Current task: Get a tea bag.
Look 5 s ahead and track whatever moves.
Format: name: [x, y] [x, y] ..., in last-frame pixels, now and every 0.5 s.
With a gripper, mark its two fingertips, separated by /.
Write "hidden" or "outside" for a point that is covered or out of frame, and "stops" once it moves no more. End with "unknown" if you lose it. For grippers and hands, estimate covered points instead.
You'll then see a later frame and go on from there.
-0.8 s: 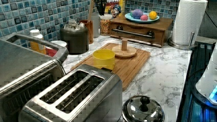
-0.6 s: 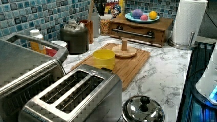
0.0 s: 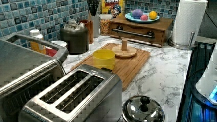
black robot gripper: [93, 16]/[95, 16] [91, 19]/[95, 19] [84, 16]/[94, 16] [75, 13]/[92, 12] [63, 10]/[79, 10] [67, 15]/[84, 15] [67, 14]/[83, 14] [66, 21]/[81, 20] [67, 23]/[75, 22] [70, 25]/[72, 25] [71, 23]/[73, 23]

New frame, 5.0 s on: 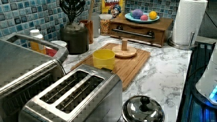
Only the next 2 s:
wrapped tea bag: [71, 23] [74, 10] [81, 9] [87, 8] [92, 7]
black robot gripper: [71, 23]/[73, 23] [74, 11]/[76, 10] [81, 9]/[83, 9] [89, 8]/[90, 8] [93, 8]/[95, 7]

